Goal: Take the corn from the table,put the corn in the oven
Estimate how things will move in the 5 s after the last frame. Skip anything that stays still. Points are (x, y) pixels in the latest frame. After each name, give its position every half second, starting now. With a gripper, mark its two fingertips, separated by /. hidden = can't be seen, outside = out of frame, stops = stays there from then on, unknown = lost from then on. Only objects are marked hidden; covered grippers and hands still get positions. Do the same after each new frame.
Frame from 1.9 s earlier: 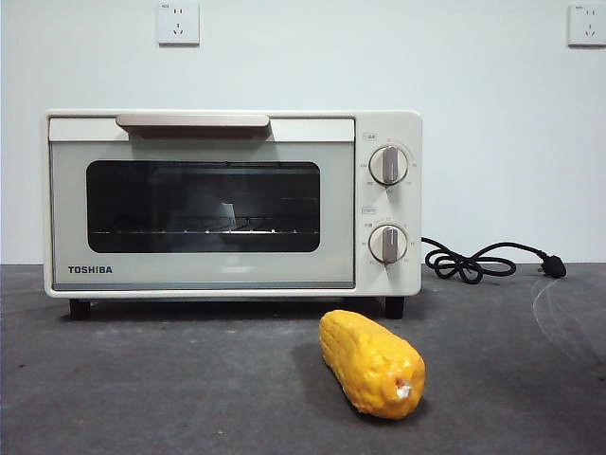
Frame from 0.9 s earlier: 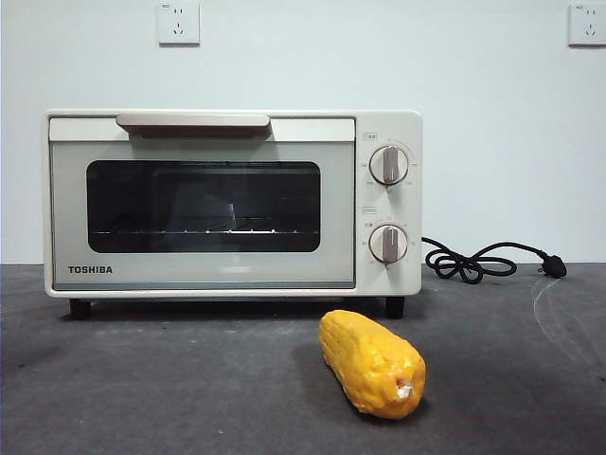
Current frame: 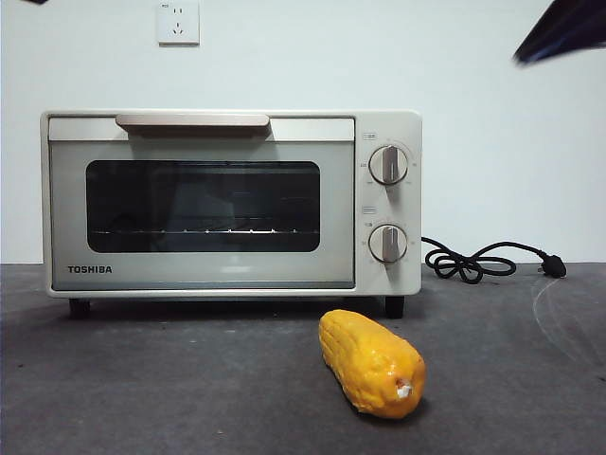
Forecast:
yellow corn cob: (371, 364) (371, 364) (371, 364) (378, 356) (342, 122) (387, 18) (414, 6) (419, 7) (418, 7) (397, 1) (269, 20)
oven door with glass window: (202, 202) (202, 202) (202, 202) (202, 202) (202, 202) (202, 202) (202, 202) (199, 202) (188, 216) (186, 311) (186, 312)
left gripper: (40, 3)/(46, 0) outside (44, 9)/(52, 3) (55, 30)/(63, 22) (134, 25)/(141, 17) (174, 59)/(180, 53) (178, 110)/(186, 106) (172, 120)/(180, 117) (154, 168)/(164, 164) outside outside
right gripper: (517, 61)/(604, 66) (344, 143)/(432, 205) (301, 310)/(419, 332) (334, 342)/(395, 337) (306, 110)/(369, 105) outside outside outside outside outside outside

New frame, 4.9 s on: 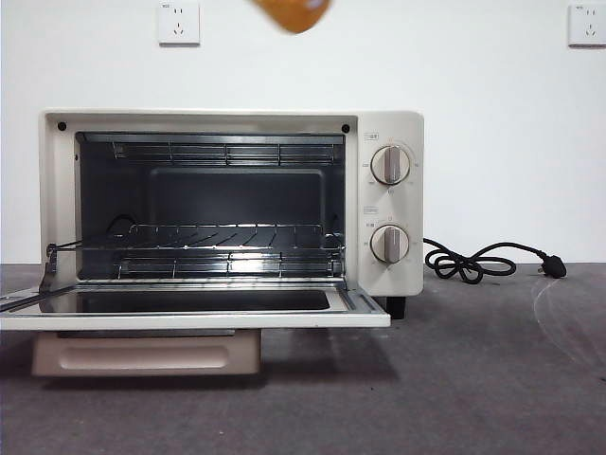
yellow corn cob: (288, 4) (195, 82) (177, 166) (203, 206) (212, 214) stops
left gripper: outside outside outside outside outside outside outside outside (23, 61)/(38, 53) (13, 80)/(25, 72) outside
right gripper: outside (136, 105)/(177, 100) (161, 168)/(189, 157) (194, 216)/(208, 199) (190, 220)/(207, 184) (155, 202)/(186, 146) (104, 160)/(153, 106) outside outside outside outside

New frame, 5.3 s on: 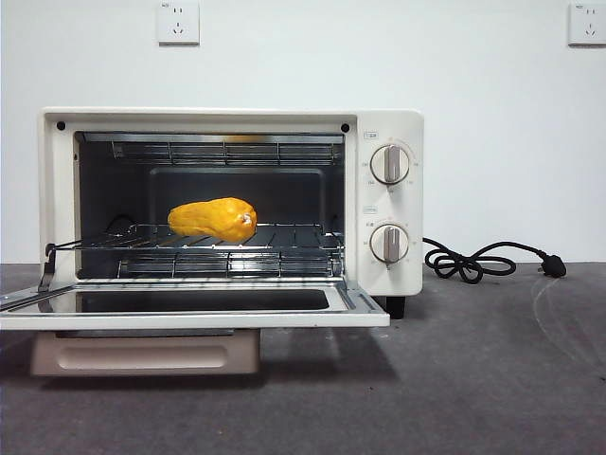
yellow corn cob: (214, 219) (214, 219) (218, 213) (224, 202) (230, 211) stops
oven door with glass window: (186, 312) (186, 312) (188, 287) (193, 240) (205, 202) stops
left gripper: outside outside outside (4, 282)/(10, 276) (68, 162)/(75, 156) (69, 140)/(76, 135) (77, 112)/(82, 107) outside outside outside outside

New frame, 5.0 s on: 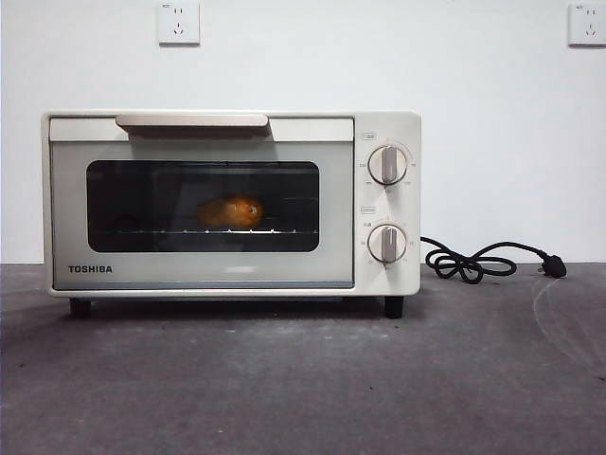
right gripper: outside outside outside outside outside (456, 2)/(465, 2) (478, 12)/(489, 12) (539, 29)/(550, 31) (594, 33)/(602, 38) outside outside

